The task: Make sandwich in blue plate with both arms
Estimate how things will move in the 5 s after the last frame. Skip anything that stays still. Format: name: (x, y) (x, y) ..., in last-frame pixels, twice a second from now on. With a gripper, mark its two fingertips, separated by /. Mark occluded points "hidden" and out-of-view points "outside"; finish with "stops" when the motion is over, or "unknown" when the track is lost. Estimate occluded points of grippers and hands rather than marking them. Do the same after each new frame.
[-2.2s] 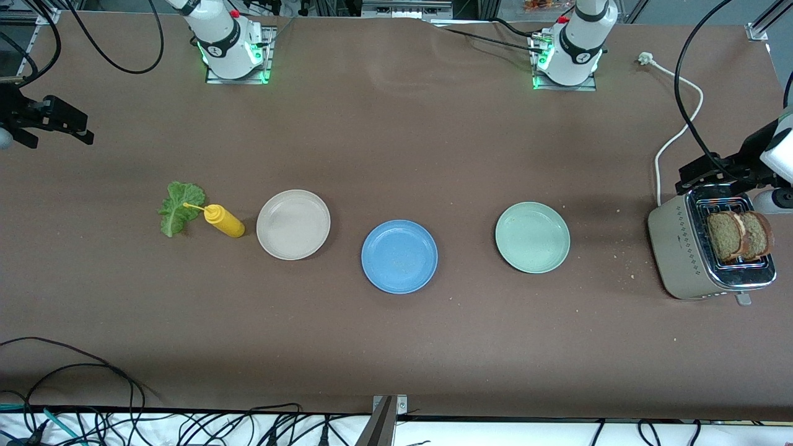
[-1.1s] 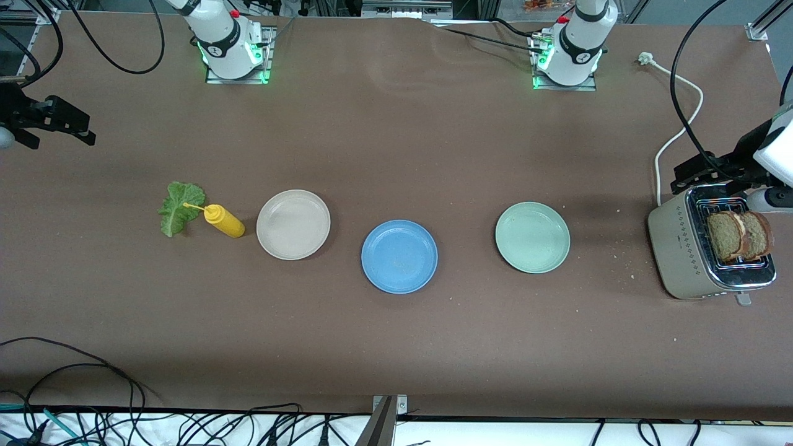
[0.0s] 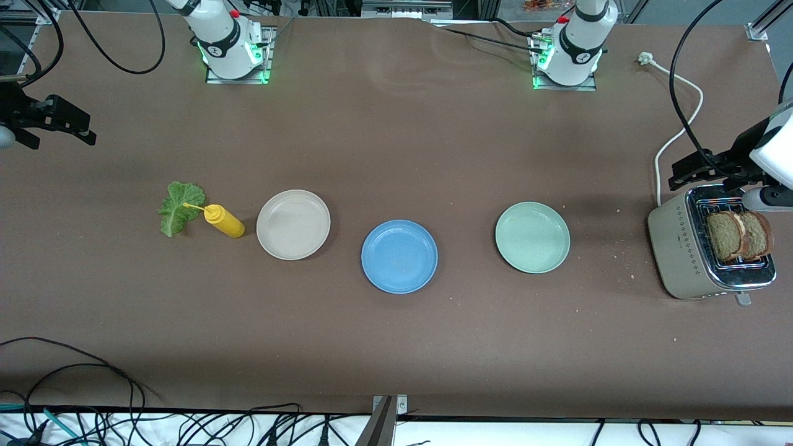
robot's left gripper: (672, 185)/(723, 186) (677, 184)/(727, 185) (681, 184)/(732, 184) (687, 183)/(737, 183) (689, 181)/(739, 181) (695, 181)/(745, 180) (737, 197)/(787, 195) (742, 227)/(785, 225) (727, 231)/(762, 230) (718, 233)/(749, 231) (723, 233)/(731, 232)

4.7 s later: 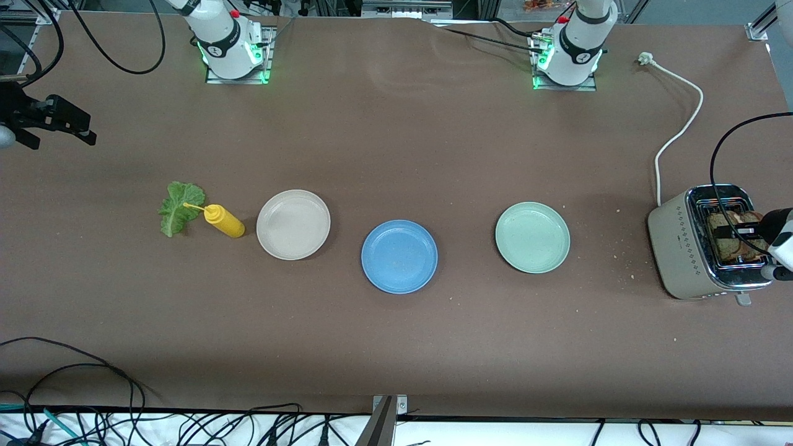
bread slice: (721, 235) (727, 235) (712, 234) (651, 228) (590, 222) (516, 225) (437, 244) (402, 257) (395, 257) stops
robot's left gripper: (717, 233)/(742, 232) (727, 233)/(732, 233) (760, 221)/(765, 221) (754, 187)/(758, 187) (637, 187)/(640, 187) (520, 217)/(522, 216) (435, 234)/(437, 233) (406, 248)/(408, 247) (398, 248)/(400, 246) stops

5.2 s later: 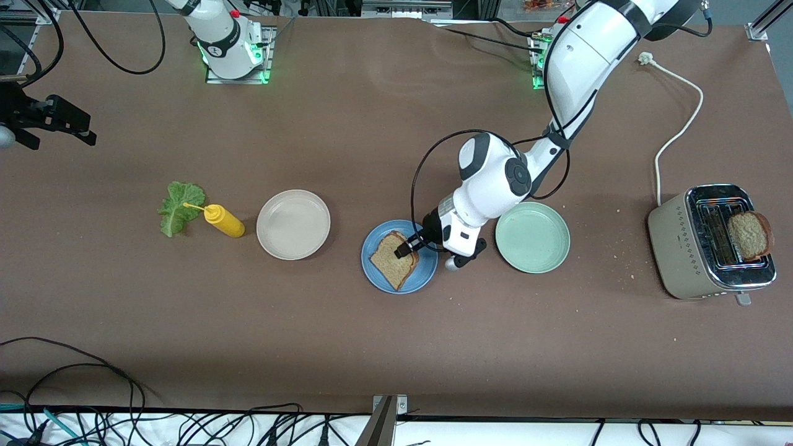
robot's left gripper: (396, 254)/(407, 248) (407, 262)/(430, 248) (424, 247)/(451, 234) (478, 239)/(511, 225) (556, 221)/(595, 208) (633, 207)/(676, 199) (661, 209)/(709, 202) (666, 212)/(713, 206) (665, 213)/(711, 207) (670, 213)/(717, 208) (677, 213)/(726, 208)
robot's right gripper: (39, 145)/(92, 141) (39, 145)/(92, 141) (39, 145)/(92, 141) (40, 145)/(92, 141) (40, 145)/(92, 141) (40, 145)/(92, 141) (40, 145)/(92, 141) (40, 145)/(92, 141) (40, 145)/(92, 141) (52, 154)/(102, 151) (82, 188)/(126, 184)

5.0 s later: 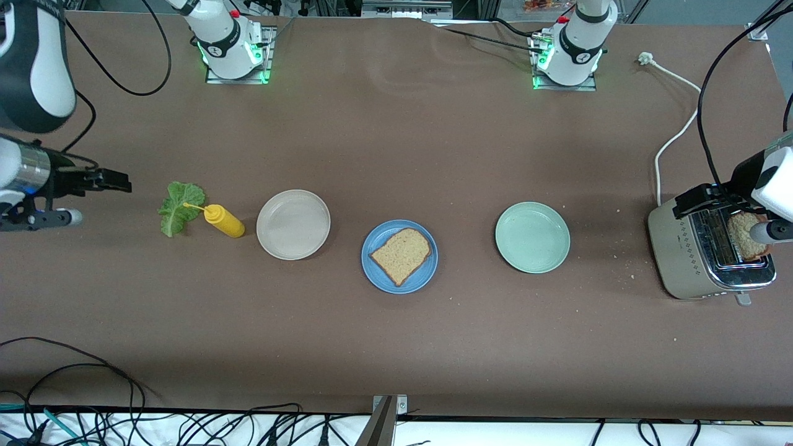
green lettuce leaf: (181, 207) (181, 207) (181, 207) (176, 209) (167, 204) (158, 199) (150, 193) (229, 193) (328, 211) (391, 228) (399, 239)
robot's right gripper: (84, 191)/(127, 188) (122, 208)/(158, 206) (145, 213)/(175, 212) (160, 217)/(172, 216) (159, 222)/(160, 222) (139, 221)/(140, 221) (129, 204)/(130, 204) (213, 199)/(214, 199) (316, 221)/(317, 221) (384, 234)/(385, 234) (385, 246)/(391, 250)

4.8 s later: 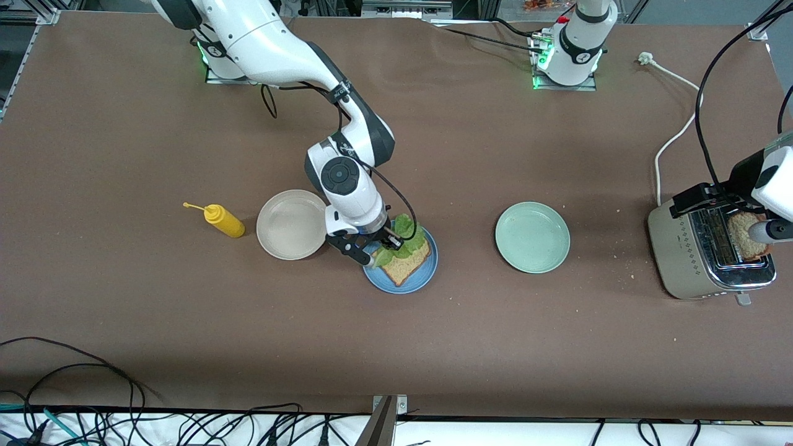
robot's left gripper: (674, 212)/(721, 208) (673, 212)/(721, 208) (672, 212)/(720, 208) (670, 212)/(718, 208) (670, 212)/(717, 208) (674, 212)/(722, 208) (676, 213)/(724, 208) (723, 213)/(771, 204) (744, 211)/(792, 202) stops
robot's right gripper: (387, 246)/(389, 247) (373, 241)/(394, 253) (308, 226)/(345, 236) (186, 219)/(229, 213) (116, 209)/(152, 192) (126, 227)/(145, 200) (173, 245)/(184, 213) (209, 243)/(213, 210) (224, 235)/(224, 202) (230, 235)/(229, 207) (232, 234)/(232, 225)

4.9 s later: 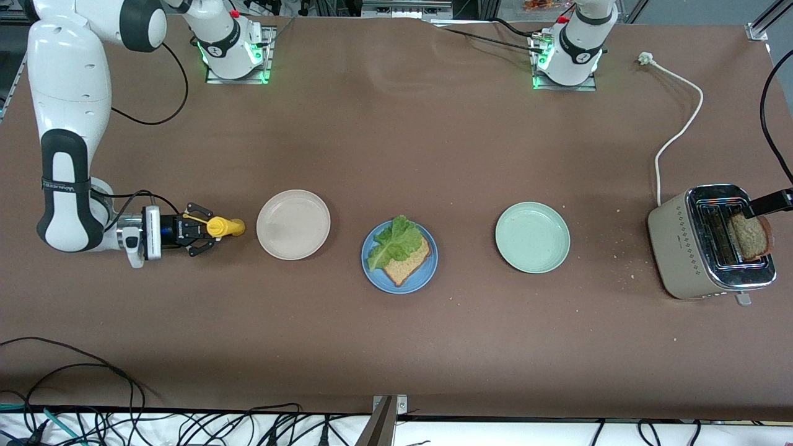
bread slice: (746, 235) (746, 235) (746, 235) (746, 235) (746, 235) (746, 235) (746, 235) (745, 235) (748, 236) (749, 224) (747, 206)
yellow mustard bottle: (223, 227) (238, 240) (288, 247) (326, 242) (332, 229) (323, 230) (293, 234) (246, 226) (227, 220) stops
robot's left gripper: (746, 213)/(792, 203) (739, 215)/(785, 206) (737, 215)/(782, 207) (744, 214)/(789, 205) (759, 217)/outside (754, 235)/(790, 224) (746, 235)/(782, 225) (746, 234)/(761, 230) (752, 233)/(757, 232) (791, 215)/outside (764, 192)/(767, 191)
robot's right gripper: (232, 233)/(232, 223) (239, 240)/(239, 238) (271, 249)/(272, 247) (308, 241)/(309, 239) (329, 229)/(329, 227) (320, 233)/(321, 232) (283, 236)/(284, 234) (247, 224)/(247, 222) (232, 220)/(232, 219) stops

